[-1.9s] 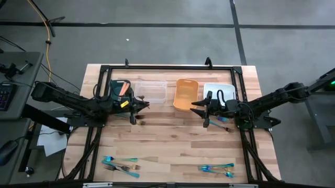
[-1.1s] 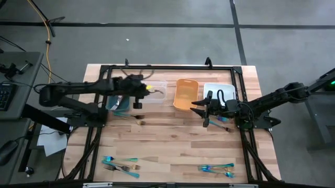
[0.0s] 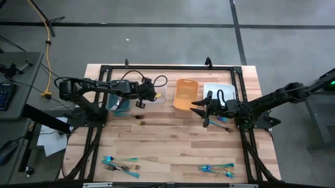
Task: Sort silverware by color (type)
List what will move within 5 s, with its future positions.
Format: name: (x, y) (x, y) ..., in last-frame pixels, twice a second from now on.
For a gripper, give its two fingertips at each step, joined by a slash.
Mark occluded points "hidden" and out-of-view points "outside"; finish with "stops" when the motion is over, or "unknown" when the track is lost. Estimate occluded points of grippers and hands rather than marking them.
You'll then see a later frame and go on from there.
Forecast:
robot's left gripper: (149, 91)/(149, 92) (147, 88)/(147, 89) (146, 86)/(146, 89) (154, 101)/(155, 106) (152, 103)/(153, 108) stops

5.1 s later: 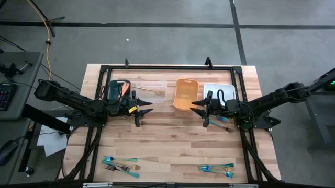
silver fork with teal handle: (220, 126) (220, 126) (220, 126) (220, 126) (220, 126) (220, 126) (220, 126) (220, 126) (220, 126) (217, 128) (200, 125)
robot's right gripper: (190, 108)/(191, 103) (190, 108)/(191, 103) (190, 108)/(191, 103) (190, 108)/(191, 103) (206, 122)/(208, 119) (223, 126)/(226, 123) (222, 129)/(226, 126) (222, 128)/(224, 126) (223, 129)/(224, 127) (221, 129)/(221, 129) (198, 135)/(198, 135)

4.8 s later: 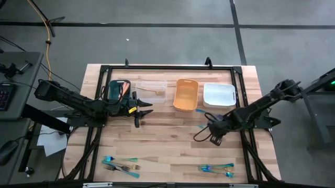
silver fork with teal handle: (211, 130) (183, 119) (170, 112) (169, 107) (175, 102) (181, 97) (186, 95) (187, 98) stops
robot's right gripper: (213, 135)/(213, 135) (180, 124)/(180, 124) (168, 108)/(168, 108) (167, 109)/(167, 109) (172, 101)/(172, 101) (186, 93)/(186, 93) (188, 95)/(189, 95) (187, 95)/(189, 93) (182, 109)/(183, 107) (177, 113)/(177, 110) (177, 113)/(177, 110)

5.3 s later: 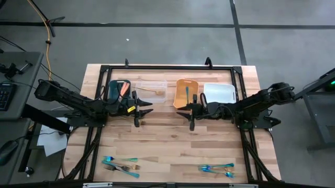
iridescent fork: (120, 159) (120, 159) (120, 159) (120, 159) (120, 159) (120, 159) (120, 159) (125, 154) (145, 131) (150, 121) (156, 111)
robot's left gripper: (152, 104)/(153, 109) (153, 107)/(153, 111) (145, 144)/(144, 149) (125, 154)/(124, 159) (121, 155)/(120, 160) (121, 155)/(120, 160) (120, 156)/(120, 159) (124, 149)/(124, 149) (151, 125)/(151, 125) (158, 111)/(158, 111) (158, 109)/(158, 110)

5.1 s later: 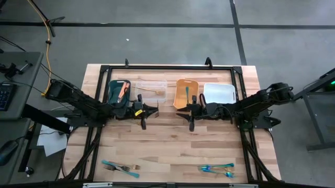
iridescent fork: (158, 109) (164, 111) (171, 113) (171, 113) (171, 112) (177, 111) (183, 110) (187, 109) (187, 109) (187, 109) (192, 100)
robot's left gripper: (158, 109)/(158, 109) (168, 115)/(168, 115) (172, 115)/(172, 115) (171, 113)/(171, 113) (171, 113)/(171, 113) (167, 111)/(167, 114) (158, 106)/(159, 109) stops
robot's right gripper: (176, 113)/(177, 110) (169, 114)/(170, 107) (169, 119)/(169, 112) (169, 114)/(169, 112) (169, 113)/(169, 113) (173, 111)/(173, 111) (188, 108)/(188, 108) (187, 109)/(187, 109) (187, 109)/(187, 109) (187, 109)/(187, 109) (187, 104)/(187, 104)

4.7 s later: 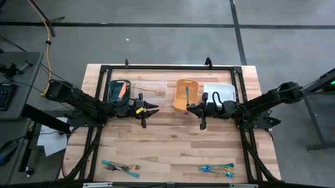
iridescent fork: (187, 109) (195, 94) hidden hidden hidden hidden (221, 95) stops
robot's right gripper: (187, 109)/(187, 109) (188, 94)/(188, 94) (214, 85)/(214, 85) (222, 93)/(222, 93) (221, 94)/(221, 94) stops

